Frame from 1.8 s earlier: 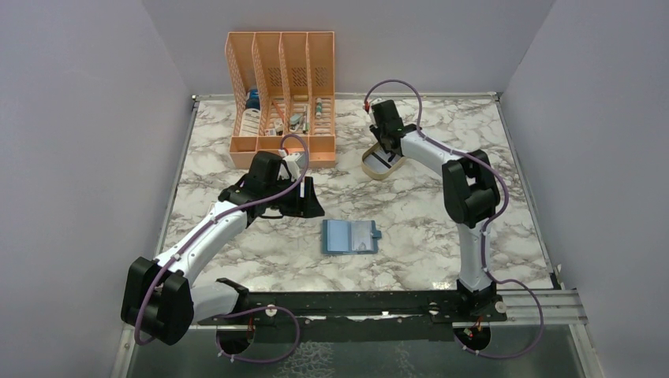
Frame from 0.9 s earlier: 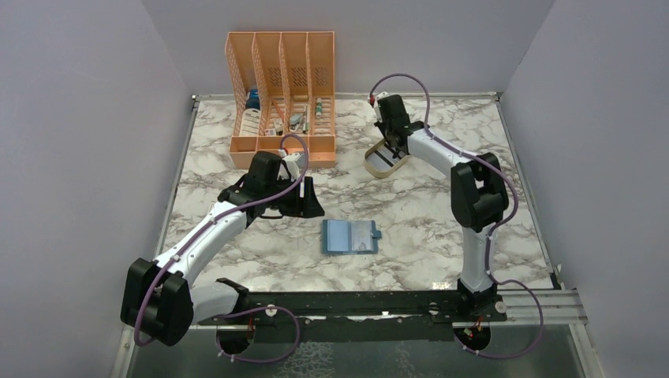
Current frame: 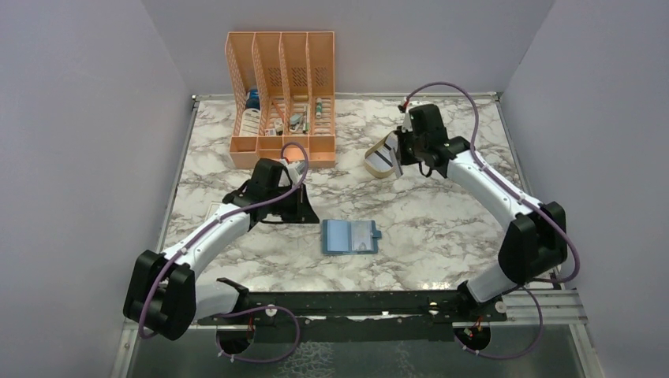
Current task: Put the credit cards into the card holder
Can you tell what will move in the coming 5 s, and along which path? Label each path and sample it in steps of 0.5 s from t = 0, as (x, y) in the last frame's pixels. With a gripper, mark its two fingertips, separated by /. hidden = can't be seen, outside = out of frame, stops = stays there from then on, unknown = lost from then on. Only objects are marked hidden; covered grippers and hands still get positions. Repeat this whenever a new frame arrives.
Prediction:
grey card with black stripe: (395, 157) (379, 190) (364, 219) (358, 231) (356, 235) (355, 236) (353, 235) (351, 236) (351, 237) (349, 237) (345, 238)
robot's left gripper: (318, 220)/(319, 220) (324, 223)/(324, 223) (324, 240)/(324, 240) (327, 240)/(327, 240) (325, 242)/(325, 242) (325, 242)/(325, 242) (325, 243)/(325, 243) (329, 248)/(329, 248) stops
robot's right gripper: (397, 156)/(398, 156) (387, 189)/(388, 189) (370, 212)/(371, 212) (363, 225)/(364, 225) (361, 224)/(362, 224) (362, 229)/(363, 229) (359, 227)/(360, 227) (360, 230)/(361, 230) (357, 229)/(363, 230) (354, 233)/(361, 234) (347, 235)/(354, 236)

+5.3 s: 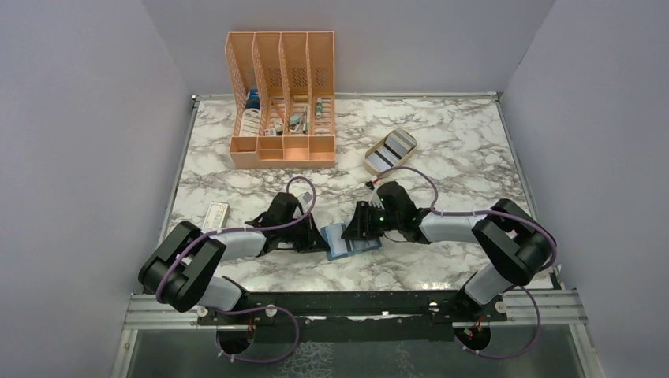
robot's left gripper: (329, 247)/(329, 247) (330, 241)/(330, 240) (325, 222)/(335, 219) (315, 207)/(340, 205) (307, 215)/(332, 221) (306, 216)/(331, 223) (301, 214)/(326, 221) stops
robot's right gripper: (342, 236)/(350, 237) (342, 236)/(350, 236) (343, 206)/(351, 204) (359, 166)/(370, 164) (398, 148)/(410, 147) (395, 129)/(406, 124) (391, 135)/(403, 128) (393, 143)/(404, 136) (397, 143)/(405, 138) stops

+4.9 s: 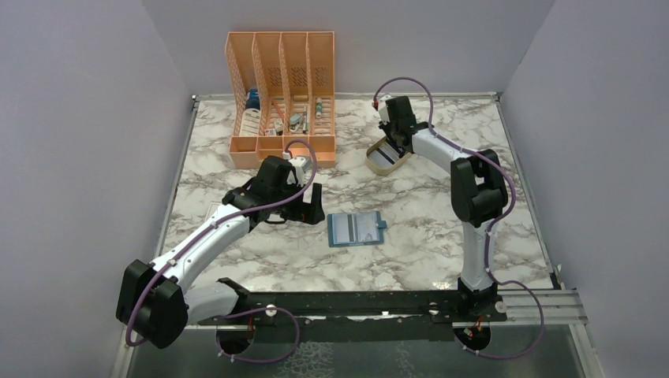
grey card with black stripe: (392, 151) (392, 151) (392, 149) (396, 146) (395, 144) (380, 176) (367, 198) (364, 195) (360, 202) (358, 219) (355, 226)
robot's left gripper: (297, 210)/(324, 217) (297, 210)/(323, 216) (296, 209)/(322, 215) (293, 208)/(319, 212) (296, 208)/(322, 210) (319, 196)/(335, 193) (340, 196)/(346, 191) (356, 195)/(357, 194) (356, 200)/(356, 200) (351, 218)/(351, 218) (349, 225)/(349, 225)
robot's right gripper: (399, 140)/(404, 137) (400, 139)/(403, 137) (400, 139)/(402, 138) (399, 135)/(401, 134) (397, 137)/(398, 136) (383, 175)/(384, 175) (374, 192)/(374, 192) (371, 191)/(371, 192) (371, 199)/(373, 200) (377, 204)/(384, 205) (376, 215)/(385, 215)

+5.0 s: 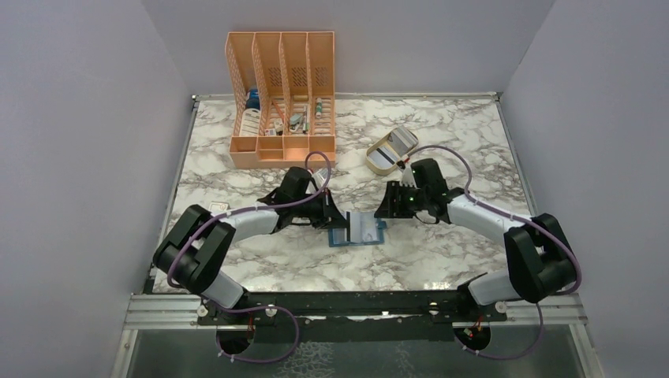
robot's right gripper: (375, 215)/(384, 215) (373, 220)/(381, 220) (374, 221)/(379, 220) (374, 221)/(379, 221) (375, 224)/(379, 223) (375, 224)/(379, 224) (375, 224)/(379, 224) (375, 224)/(379, 224) (377, 226)/(381, 226) (375, 228)/(383, 230) (375, 232)/(382, 233)

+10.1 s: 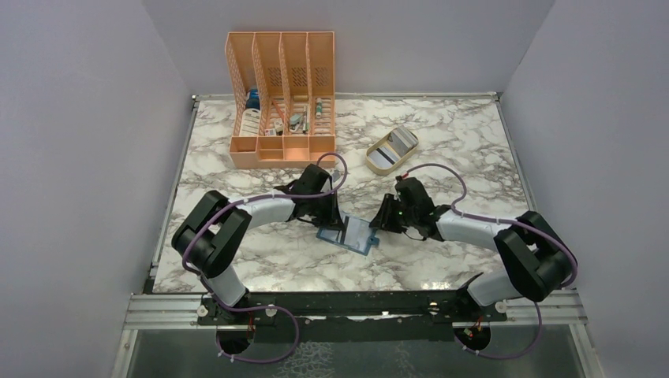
robot's left gripper: (343, 228)/(343, 228) (345, 230)/(345, 230) (339, 231)/(348, 229) (346, 234)/(352, 233) (348, 234)/(360, 231) (328, 224)/(346, 222) stops

